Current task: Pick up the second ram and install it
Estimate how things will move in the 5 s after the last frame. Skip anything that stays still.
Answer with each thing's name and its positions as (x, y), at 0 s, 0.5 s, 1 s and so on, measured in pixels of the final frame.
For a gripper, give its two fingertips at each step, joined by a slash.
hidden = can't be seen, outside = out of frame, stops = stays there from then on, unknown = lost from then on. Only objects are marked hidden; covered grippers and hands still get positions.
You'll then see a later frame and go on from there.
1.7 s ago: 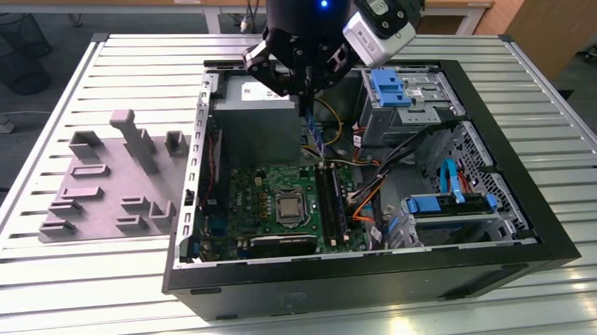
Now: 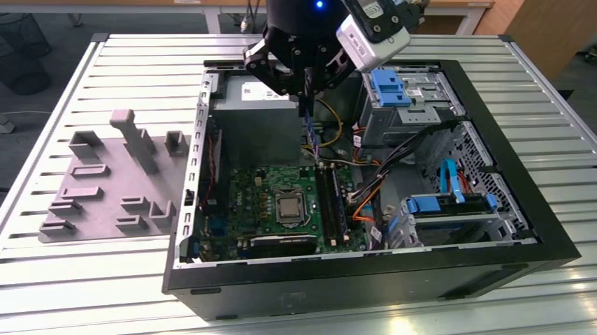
blue RAM stick: (307, 117) (307, 117) (309, 119) (313, 121) (316, 122) (318, 124) (320, 126) (320, 126) (320, 126) (320, 128) (320, 132)
gripper: (306, 115)/(302, 116) (306, 115)/(302, 116) (307, 116)/(304, 116) (312, 117)/(309, 118) (314, 120)/(311, 120) (317, 122)/(314, 122) (318, 124)/(315, 124) (318, 124)/(315, 124) (318, 124)/(315, 124) (318, 125)/(315, 126) (317, 129)/(314, 129)

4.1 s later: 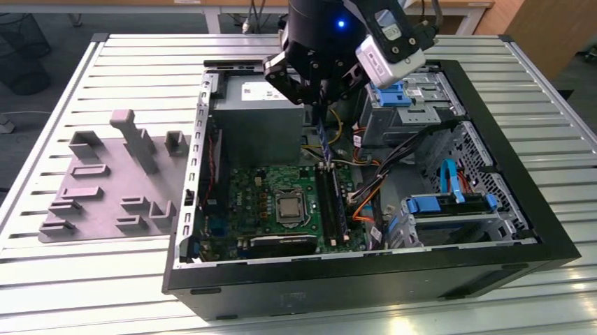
blue RAM stick: (320, 126) (320, 129) (320, 132) (321, 136) (322, 137) (323, 138) (323, 138) (323, 141) (323, 145) (325, 150) (325, 151)
gripper: (318, 124)/(315, 124) (317, 126)/(314, 126) (317, 130)/(314, 130) (318, 133)/(315, 133) (320, 134)/(317, 134) (320, 134)/(317, 134) (320, 134)/(317, 134) (320, 138)/(317, 138) (321, 142)/(318, 142) stops

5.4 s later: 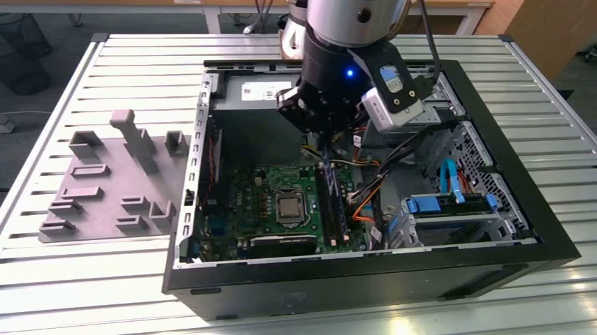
blue RAM stick: (326, 154) (326, 159) (326, 161) (326, 161) (326, 162) (326, 163) (326, 166) (326, 168) (326, 171) (326, 173) (326, 176)
gripper: (323, 149)/(321, 149) (323, 153)/(321, 153) (323, 154)/(320, 154) (323, 154)/(320, 154) (322, 155)/(319, 155) (322, 158)/(319, 158) (322, 161)/(319, 161) (323, 163)/(320, 163) (323, 163)/(320, 163) (323, 167)/(320, 167) (322, 170)/(320, 170)

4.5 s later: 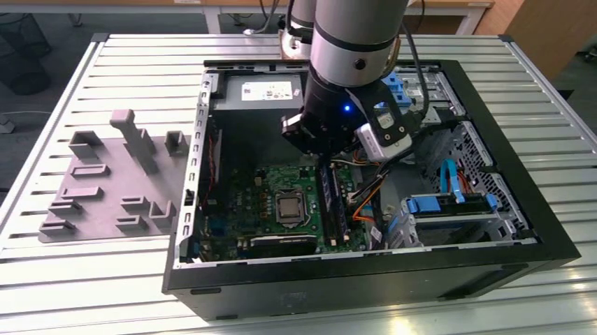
blue RAM stick: (326, 173) (326, 176) (326, 180) (326, 182) (326, 182) (327, 183) (327, 186) stops
gripper: (323, 167)/(320, 167) (322, 170)/(320, 170) (322, 173)/(319, 173) (322, 174)/(319, 174) (322, 174)/(319, 174) (324, 175)/(321, 175) (324, 178)/(321, 178) stops

